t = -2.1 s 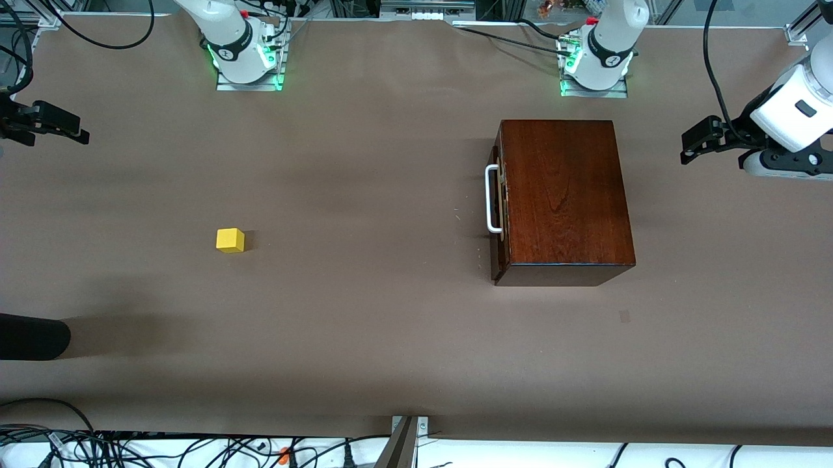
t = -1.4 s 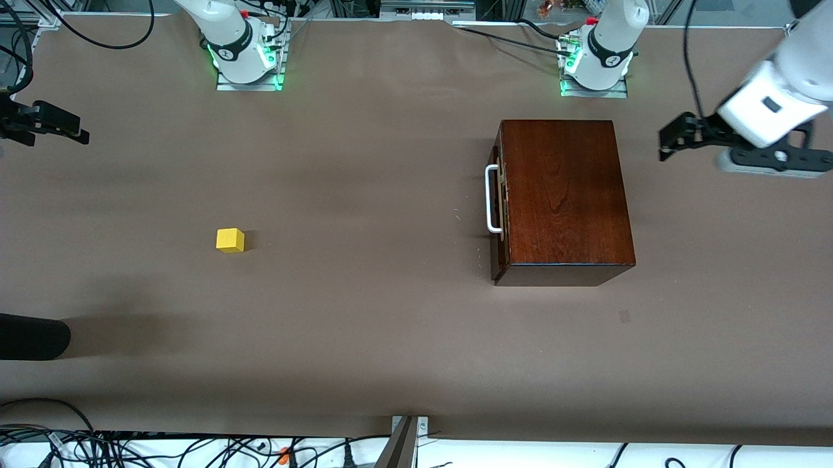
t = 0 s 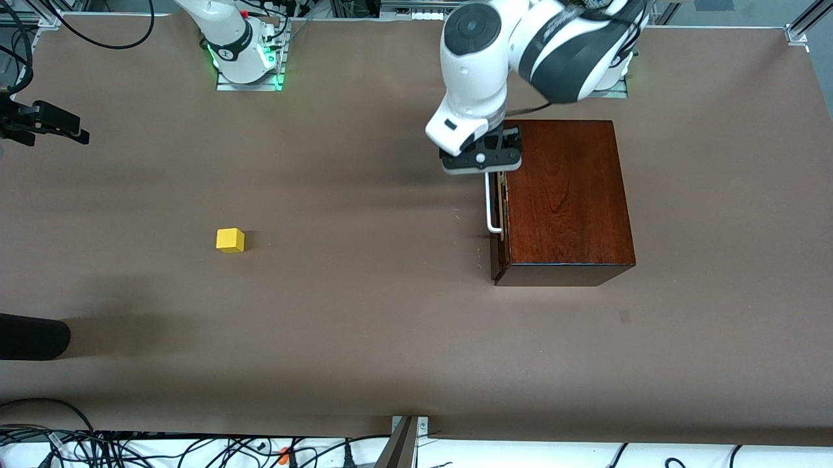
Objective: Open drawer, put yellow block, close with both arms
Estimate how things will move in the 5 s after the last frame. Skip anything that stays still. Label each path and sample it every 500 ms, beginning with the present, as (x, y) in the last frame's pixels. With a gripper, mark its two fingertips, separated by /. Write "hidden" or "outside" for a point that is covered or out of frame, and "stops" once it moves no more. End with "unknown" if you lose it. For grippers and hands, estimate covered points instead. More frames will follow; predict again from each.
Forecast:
wooden drawer with white handle: (558, 200) (558, 200) (558, 200) (558, 200) (558, 200) (558, 200) (558, 200) (546, 200) (535, 200) (525, 200) (513, 200)
robot's left gripper: (458, 162)/(502, 159) (453, 181)/(493, 178) (459, 192)/(497, 190) (461, 197)/(498, 195) (458, 200)/(495, 197) (456, 200)/(491, 197) (453, 202)/(489, 199) (440, 201)/(476, 198) (431, 201)/(466, 198) (421, 201)/(457, 198) (409, 199)/(444, 196)

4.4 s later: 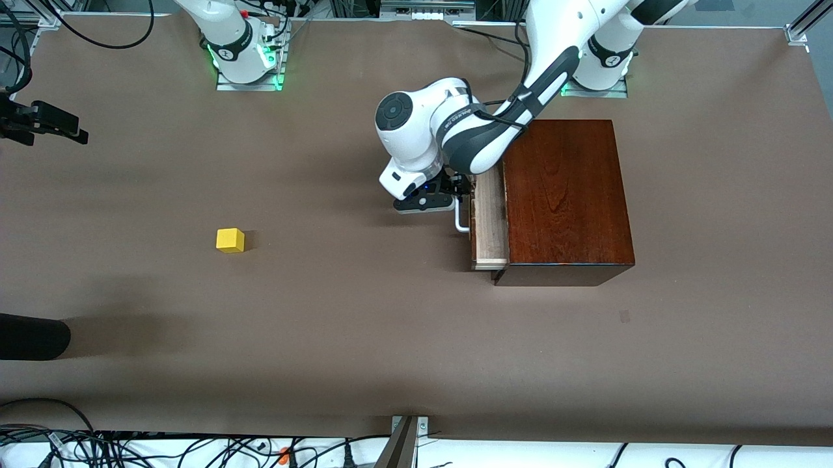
wooden drawer with white handle: (527, 200) (515, 200) (504, 200) (496, 200) (492, 200) stops
robot's left gripper: (424, 201)/(459, 198) (412, 200)/(447, 197) (400, 199)/(435, 197) (393, 198)/(428, 196) (386, 196)/(422, 195) (383, 193)/(419, 191) (406, 185)/(448, 180) (481, 201)/(527, 191) (551, 204)/(600, 200) (641, 177)/(694, 181) (674, 168)/(727, 174)
robot's right gripper: (34, 140)/(84, 139) (34, 140)/(84, 139) (35, 140)/(85, 139) (36, 140)/(86, 139) (36, 141)/(86, 139) (38, 144)/(88, 143) (88, 187)/(133, 184) (153, 221)/(193, 220) (191, 242)/(228, 240) (205, 243)/(239, 240) (218, 246)/(238, 244)

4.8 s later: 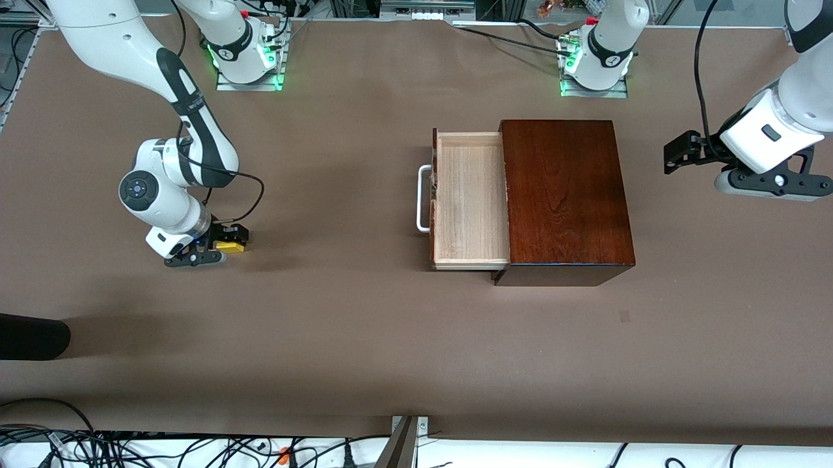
yellow block: (230, 241) (230, 243) (236, 238) (311, 210) (385, 183) (435, 174) (445, 180) (449, 183) (456, 186) stops
robot's left gripper: (666, 169)/(720, 174) (681, 166)/(734, 173) stops
robot's right gripper: (209, 246)/(241, 243) (220, 249)/(240, 246) (225, 242)/(247, 242) (300, 214)/(321, 222) (376, 176)/(394, 191) (430, 170)/(441, 188) (436, 175)/(446, 193) (439, 177)/(448, 195) (449, 178)/(457, 196) (454, 182)/(462, 200) (452, 181)/(462, 203)

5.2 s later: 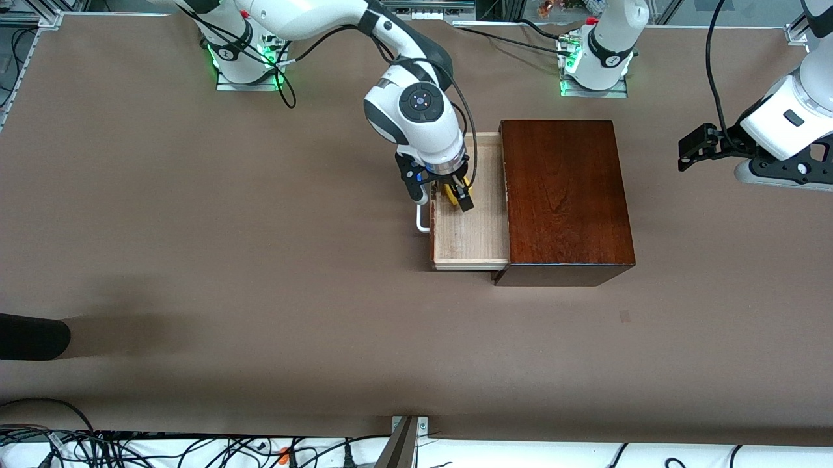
robot's left gripper: (681, 166)/(735, 172) (681, 166)/(735, 172) (661, 163)/(715, 172) (570, 155)/(618, 175) (463, 148)/(486, 186) (423, 148)/(420, 187) (420, 165)/(414, 200) (430, 173)/(425, 208) (436, 172)/(431, 207) stops
robot's right gripper: (453, 176)/(467, 205) (434, 173)/(451, 206) (326, 187)/(360, 213) (191, 200)/(236, 211) (82, 170)/(129, 170) (44, 151)/(96, 151) (47, 153)/(98, 151) stops

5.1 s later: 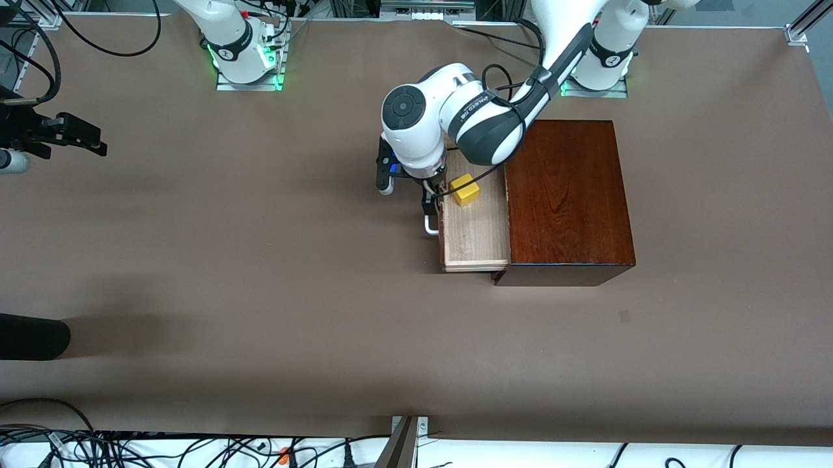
yellow block: (465, 190) (466, 190) (466, 190) (470, 190) (483, 189) hidden hidden hidden hidden hidden hidden
wooden drawer with white handle: (497, 202) (498, 202) (498, 202) (502, 202) (517, 201) (545, 200) (557, 200) stops
robot's left gripper: (438, 172)/(436, 208) (439, 173)/(438, 209) (439, 173)/(438, 208) (444, 172)/(442, 207) (455, 171)/(454, 207) (488, 173)/(491, 209) (498, 174)/(504, 211) (495, 176)/(503, 212) (463, 178)/(489, 207) (514, 184)/(559, 204) (599, 161)/(655, 172)

